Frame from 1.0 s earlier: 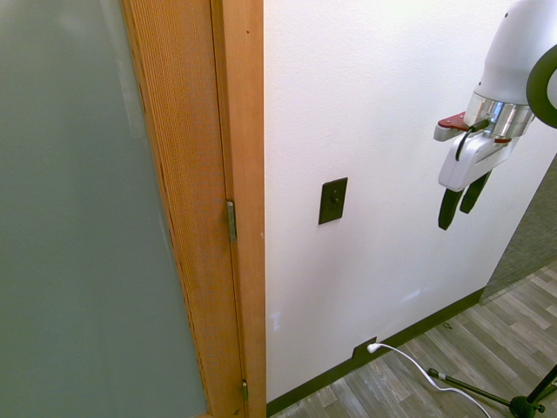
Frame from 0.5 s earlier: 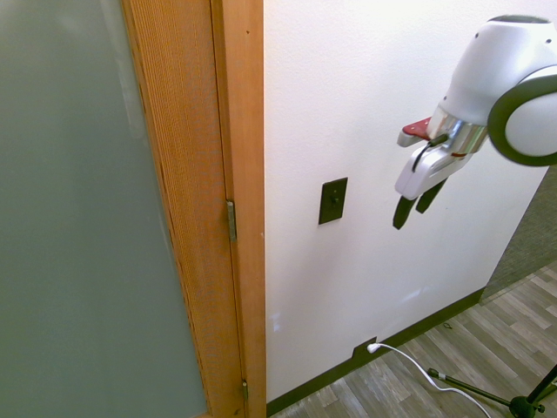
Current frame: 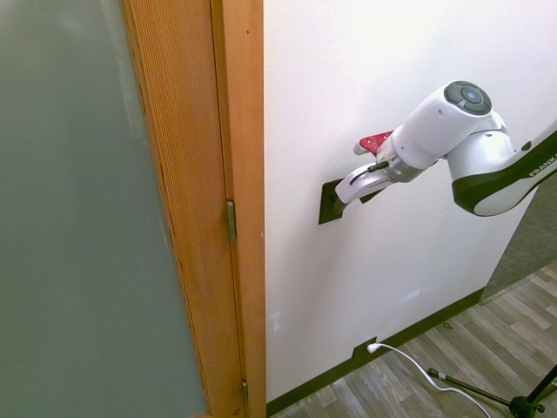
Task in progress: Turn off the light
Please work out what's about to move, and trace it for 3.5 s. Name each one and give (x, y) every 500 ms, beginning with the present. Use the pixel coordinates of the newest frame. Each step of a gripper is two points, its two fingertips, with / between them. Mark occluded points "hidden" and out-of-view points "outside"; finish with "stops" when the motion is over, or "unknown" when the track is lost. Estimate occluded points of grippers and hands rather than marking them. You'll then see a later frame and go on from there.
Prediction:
robot gripper: (335, 213)/(363, 202) (325, 213)/(352, 203) (324, 208)/(347, 200) (323, 202)/(343, 198) (322, 207)/(341, 204) (323, 207)/(342, 203) (316, 218)/(337, 212) (314, 228)/(338, 220)

